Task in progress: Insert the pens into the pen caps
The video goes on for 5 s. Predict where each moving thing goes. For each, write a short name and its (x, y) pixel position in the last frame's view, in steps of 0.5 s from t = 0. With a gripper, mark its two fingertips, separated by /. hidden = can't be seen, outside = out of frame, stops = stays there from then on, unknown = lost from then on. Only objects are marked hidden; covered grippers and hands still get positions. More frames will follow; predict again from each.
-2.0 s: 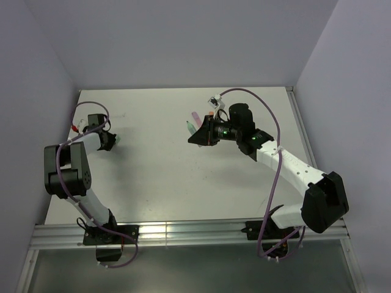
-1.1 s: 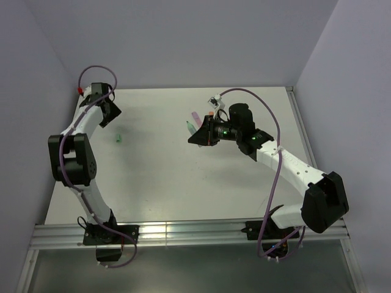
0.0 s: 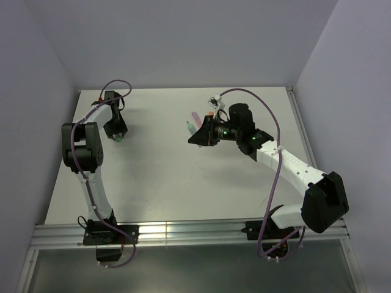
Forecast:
green highlighter pen: (194, 134) (194, 134) (194, 136) (190, 137) (178, 130) (172, 125) stops
green pen cap: (119, 139) (119, 138) (129, 136) (142, 129) (153, 105) (163, 98) (167, 102) (167, 101) (165, 101) (165, 104) (167, 107)
robot's left gripper: (114, 139)/(122, 136) (117, 139)/(120, 138) (126, 134)/(129, 132) (144, 129)/(146, 127) (156, 93)/(156, 92) (163, 96)/(162, 95) (168, 101)/(167, 100) (168, 99)/(166, 98) (166, 98)/(164, 97) (166, 102)/(165, 101) (167, 104)/(166, 103)
robot's right gripper: (189, 140)/(191, 140) (189, 140)/(191, 140) (189, 142)/(191, 141) (184, 146)/(186, 145) (170, 138)/(171, 138) (166, 133)/(167, 132) stops

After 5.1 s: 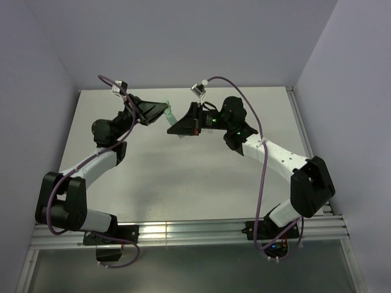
green highlighter pen: (174, 124) (176, 124) (178, 123) (179, 124) (180, 124) (180, 124) (181, 125) (182, 124) (182, 121) (182, 118) (183, 115)
green pen cap: (167, 107) (169, 109) (170, 107) (171, 108) (171, 108) (172, 108) (173, 109) (174, 109) (175, 106) (176, 103) (177, 99)
robot's left gripper: (168, 105)/(167, 104) (169, 107)/(168, 106) (171, 106)/(170, 106) (173, 107)/(172, 107) (174, 107)/(173, 108) (176, 107)/(176, 108) (176, 108)/(176, 109) (176, 108)/(177, 109) (184, 116)/(186, 120) (178, 118)/(184, 125) (164, 104)/(171, 111)
robot's right gripper: (167, 131)/(168, 130) (169, 131)/(169, 131) (170, 129)/(170, 129) (172, 130)/(172, 130) (173, 131)/(172, 131) (173, 131)/(173, 130) (174, 132)/(174, 131) (175, 133)/(174, 131) (175, 128)/(175, 126) (175, 125)/(175, 124) (175, 122)/(175, 121)

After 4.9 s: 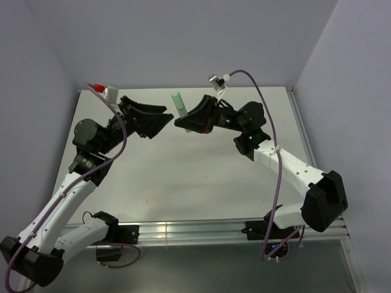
green highlighter pen: (183, 115) (181, 116) (179, 118) (177, 118) (177, 118) (179, 119) (182, 119) (183, 119) (184, 120) (186, 123) (180, 123)
green pen cap: (177, 99) (176, 100) (172, 102) (171, 102) (172, 102) (173, 104) (175, 105) (175, 104) (176, 106) (179, 108) (175, 111)
robot's left gripper: (165, 107)/(172, 114) (166, 95)/(170, 102) (172, 92)/(174, 98) (176, 97)/(177, 100) (178, 97)/(178, 98) (179, 100)/(180, 102) (181, 100)/(182, 102) (183, 99)/(184, 101) (183, 102)/(184, 104) (181, 101)/(183, 102) (171, 91)/(173, 90)
robot's right gripper: (175, 122)/(175, 121) (174, 124)/(173, 122) (171, 127)/(170, 126) (169, 126)/(169, 125) (169, 126)/(169, 125) (171, 129)/(171, 127) (174, 129)/(174, 128) (176, 128)/(175, 127) (177, 130)/(176, 129) (178, 130)/(177, 128) (188, 127)/(196, 122)

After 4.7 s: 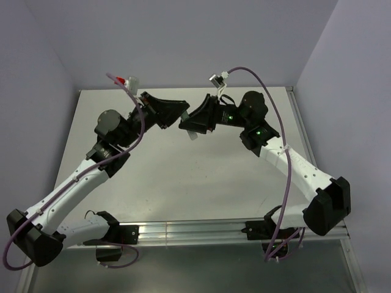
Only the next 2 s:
green highlighter pen: (188, 125) (173, 121) (169, 125) (176, 129) (177, 129)
green pen cap: (181, 112) (168, 110) (165, 116) (171, 121) (172, 123)
robot's left gripper: (185, 102)/(187, 102) (161, 90)/(163, 88) (164, 120)/(167, 119) (162, 120)/(172, 116) (145, 99)/(160, 92)
robot's right gripper: (179, 125)/(180, 121) (195, 126)/(207, 122) (202, 127)/(218, 126) (206, 127)/(222, 125) (209, 125)/(227, 124)

